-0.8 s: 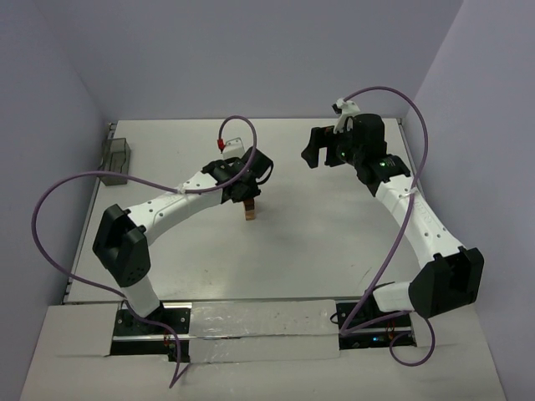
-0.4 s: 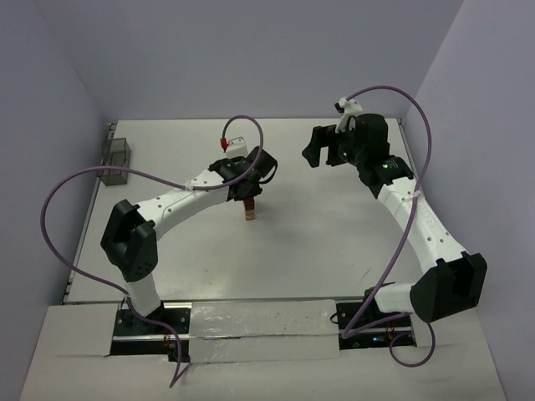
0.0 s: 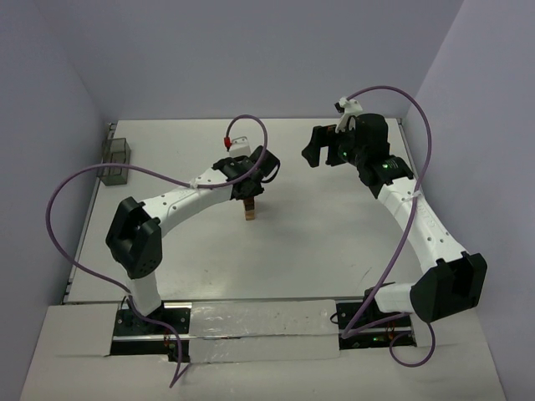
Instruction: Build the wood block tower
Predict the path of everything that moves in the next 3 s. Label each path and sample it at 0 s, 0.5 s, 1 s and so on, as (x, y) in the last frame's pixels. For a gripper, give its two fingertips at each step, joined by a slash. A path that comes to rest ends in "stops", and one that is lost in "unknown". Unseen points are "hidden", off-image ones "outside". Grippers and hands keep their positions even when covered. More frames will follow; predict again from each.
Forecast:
robot's left gripper: (242, 191)/(251, 189) (241, 192)/(249, 190) (240, 192)/(249, 190) (242, 193)/(250, 190) (243, 193)/(251, 191) (235, 196)/(261, 191) (220, 158)/(250, 158)

